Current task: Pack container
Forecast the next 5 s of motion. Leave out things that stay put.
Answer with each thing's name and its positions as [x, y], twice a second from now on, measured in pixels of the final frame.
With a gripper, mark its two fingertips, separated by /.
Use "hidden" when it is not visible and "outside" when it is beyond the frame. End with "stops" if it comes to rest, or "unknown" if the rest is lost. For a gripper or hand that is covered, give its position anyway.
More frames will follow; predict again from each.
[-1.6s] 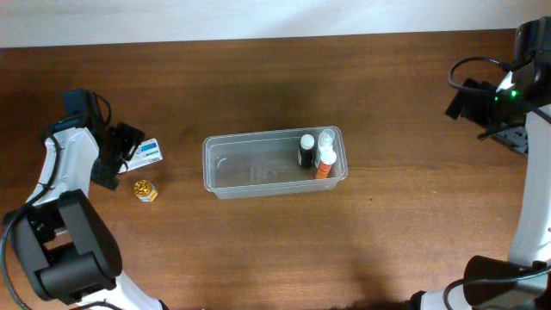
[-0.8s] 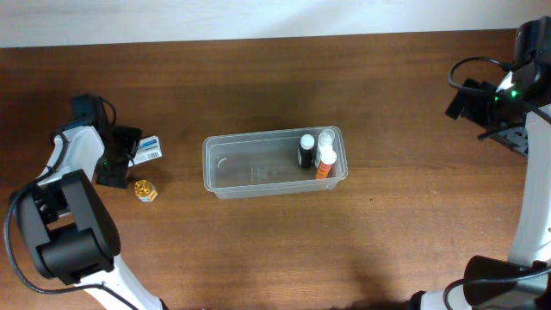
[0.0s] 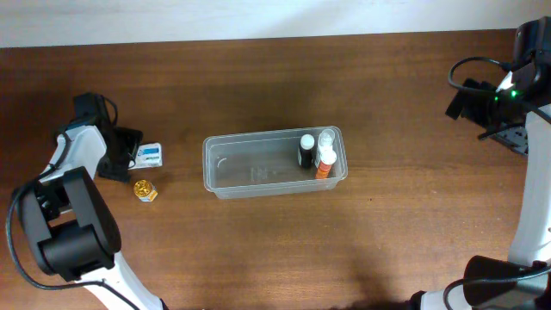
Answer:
white and blue Panadol box: [138, 157] [140, 157] [144, 152] [149, 111] [176, 96] [218, 113] [250, 147] [250, 158] [254, 164] [259, 170] [262, 170]
robot's left gripper: [130, 175]/[138, 147] [131, 170]/[139, 154] [138, 156]/[145, 143] [142, 106]/[147, 96] [169, 90]/[176, 83] [238, 110]/[250, 114] [249, 134]/[260, 143] [250, 147]/[259, 157] [252, 161]/[259, 171] [256, 157]/[263, 172] [259, 150]/[266, 174]

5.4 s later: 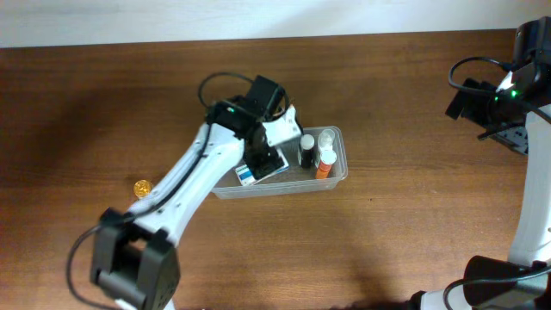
small jar with gold lid: [146, 190] [146, 190] [146, 190] [146, 190] [146, 190] [146, 193] [152, 181] [170, 141] [218, 141] [224, 149] [230, 158]
robot's left gripper: [251, 131]/[270, 166] [142, 140]/[194, 146] [110, 179]/[150, 158] [122, 192]/[158, 171] [132, 199]/[164, 181] [143, 194]/[156, 187] [134, 186]/[149, 180] [168, 138]/[185, 135] [215, 134]/[232, 135] [223, 149]/[239, 150] [228, 156]/[243, 157]

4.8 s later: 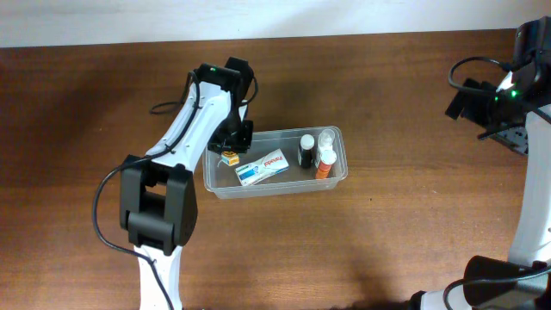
robot's left gripper: [227, 153]/[242, 154] [229, 161]/[243, 162] [229, 160]/[243, 162] [228, 159]/[242, 160] [223, 153]/[238, 155] [227, 150]/[241, 152] [226, 151]/[240, 153] [224, 158]/[239, 160] [222, 157]/[240, 161] [224, 147]/[243, 150] [217, 140]/[244, 144]

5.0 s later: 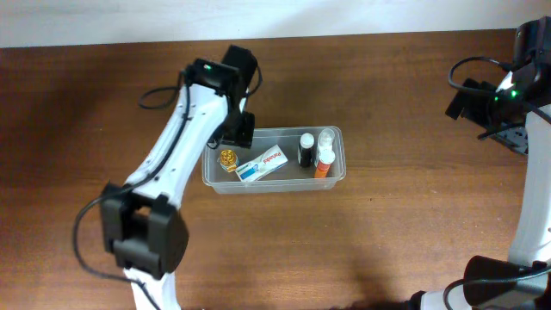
robot's left gripper: [217, 140]/[244, 144] [173, 161]/[227, 160] [144, 184]/[204, 187] [91, 203]/[154, 200] [133, 189]/[185, 194] [140, 188]/[189, 194] [139, 197]/[185, 196] stops
robot's right gripper: [453, 113]/[498, 138] [453, 113]/[498, 138] [453, 113]/[498, 138] [453, 113]/[498, 138] [453, 113]/[498, 138] [453, 113]/[498, 138] [453, 113]/[498, 138] [453, 113]/[498, 138] [453, 113]/[498, 138] [452, 113]/[498, 138] [450, 92]/[509, 110]

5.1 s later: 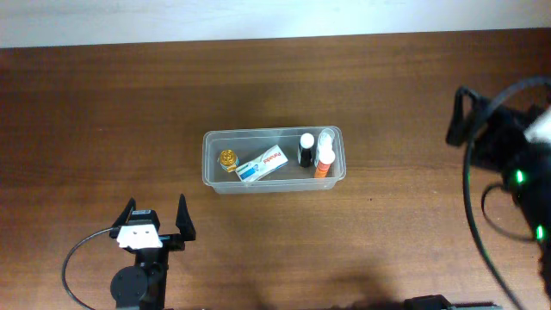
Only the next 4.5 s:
robot's right gripper: [459, 90]/[519, 107] [436, 159]/[492, 160] [398, 183]/[449, 173] [393, 180]/[440, 175] [387, 185]/[431, 183] stops

